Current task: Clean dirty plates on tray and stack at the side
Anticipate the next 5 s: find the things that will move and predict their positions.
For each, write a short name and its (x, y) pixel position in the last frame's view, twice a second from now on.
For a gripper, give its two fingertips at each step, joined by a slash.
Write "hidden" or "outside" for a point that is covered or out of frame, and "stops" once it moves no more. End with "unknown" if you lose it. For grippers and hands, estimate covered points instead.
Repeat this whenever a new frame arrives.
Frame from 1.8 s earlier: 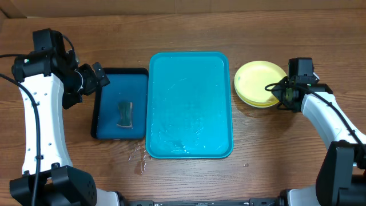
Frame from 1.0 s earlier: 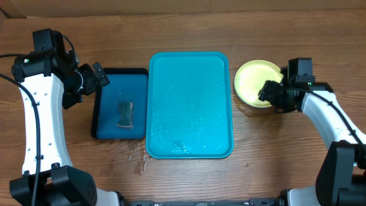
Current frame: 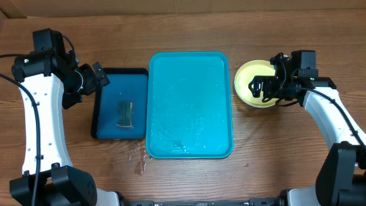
robot's right gripper: (249, 87)/(273, 87) (249, 87)/(273, 87) (249, 87)/(273, 87) (256, 73)/(285, 67) (272, 82)/(309, 70) (285, 113)/(329, 97) (277, 138)/(317, 122) (287, 136)/(337, 119) (290, 124)/(339, 113) (290, 124)/(336, 115) (272, 113)/(306, 106)

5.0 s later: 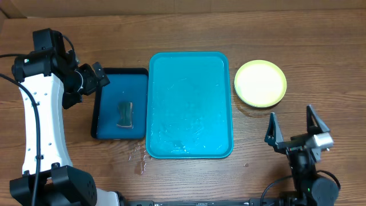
robot's left gripper: (82, 99)/(108, 82) (82, 99)/(108, 82) (82, 99)/(108, 82) (82, 99)/(108, 82) (82, 99)/(108, 82) (82, 99)/(108, 82) (82, 99)/(108, 82) (82, 99)/(108, 82) (82, 94)/(112, 79) (76, 104)/(112, 93) (72, 150)/(109, 140)
robot's right gripper: (272, 113)/(306, 106) (264, 117)/(294, 114) (263, 118)/(294, 113) (263, 118)/(294, 113) (258, 120)/(289, 112) stops

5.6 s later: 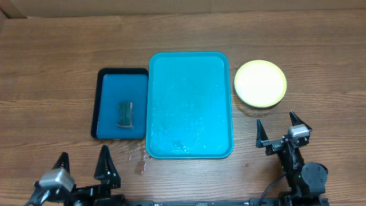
robot's left gripper: (67, 152)/(104, 145) (17, 159)/(75, 170) (43, 141)/(94, 152) (62, 128)/(104, 134) (82, 115)/(113, 111) (94, 123)/(124, 120) (97, 122)/(127, 120) stops

